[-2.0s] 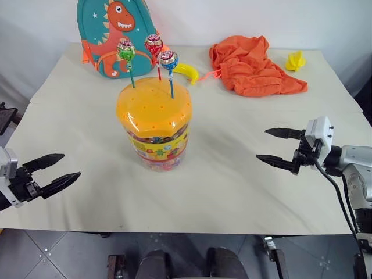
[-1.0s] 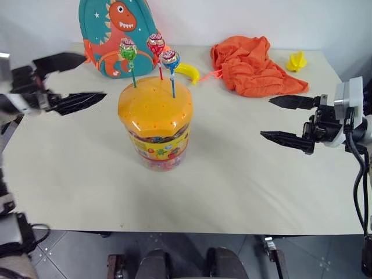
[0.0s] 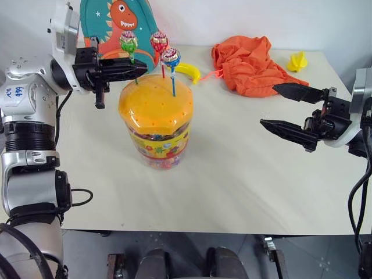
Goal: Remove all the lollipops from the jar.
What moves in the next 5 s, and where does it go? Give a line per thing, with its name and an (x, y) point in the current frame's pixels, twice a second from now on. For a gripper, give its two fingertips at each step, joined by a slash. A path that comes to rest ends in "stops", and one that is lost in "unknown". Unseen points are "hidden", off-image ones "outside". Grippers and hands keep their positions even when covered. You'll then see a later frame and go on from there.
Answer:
green lollipop: (131, 52) (97, 7) (46, 115) (40, 161) (34, 171) (30, 172) (20, 178) (17, 181) stops
blue lollipop: (171, 66) (166, 67) (171, 66) (171, 66) (169, 66) (166, 66) (157, 66) (151, 68) (148, 68) (150, 68) (160, 53)
red lollipop: (160, 49) (154, 49) (159, 49) (159, 49) (157, 49) (154, 48) (144, 49) (138, 50) stops
left gripper: (146, 66)/(148, 69) (112, 19)/(114, 22) (55, 126)/(55, 129) (48, 162)/(49, 164) (54, 139)/(57, 151) (63, 97)/(71, 122) (61, 89)/(68, 124) (61, 91)/(68, 127) (63, 88)/(72, 124) (64, 88)/(75, 123) (62, 90)/(73, 125)
right gripper: (272, 87)/(260, 121) (278, 84)/(268, 116) (269, 102)/(264, 135) (264, 107)/(261, 140) (240, 99)/(237, 133) (203, 86)/(200, 121) (172, 71)/(163, 102) (155, 69)/(149, 84) (155, 71)/(154, 81) (154, 74)/(152, 91) (153, 57)/(153, 68)

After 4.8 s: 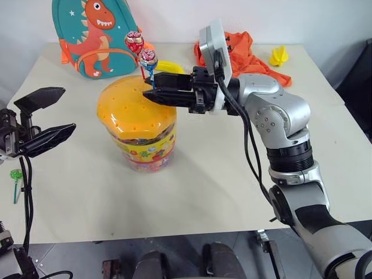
green lollipop: (16, 183) (18, 182) (18, 182) (19, 182) (23, 178) (22, 179) (19, 181) (15, 184) (13, 186) (17, 184) (22, 181)
blue lollipop: (150, 68) (174, 30) (229, 69) (269, 126) (276, 142) (274, 142) (272, 142) (270, 141) (269, 142) (274, 143) (274, 142)
red lollipop: (137, 50) (139, 50) (139, 51) (138, 51) (144, 50) (144, 50) (147, 36) (151, 19) (180, 9) (294, 108) (302, 137)
left gripper: (65, 90)/(76, 125) (58, 92)/(69, 126) (49, 94)/(61, 127) (49, 95)/(59, 128) (49, 98)/(60, 130) (49, 97)/(59, 130) (50, 96)/(61, 130) (50, 96)/(62, 131) (52, 97)/(64, 131) (53, 109)/(62, 137) (56, 119)/(72, 141)
right gripper: (144, 80)/(142, 94) (167, 23)/(168, 29) (224, 66)/(224, 68) (266, 129)/(265, 131) (278, 129)/(264, 141) (209, 73)/(202, 101) (178, 42)/(175, 64) (162, 19)/(160, 28) (169, 0)/(170, 1) (287, 108)/(286, 110) (294, 140)/(292, 142)

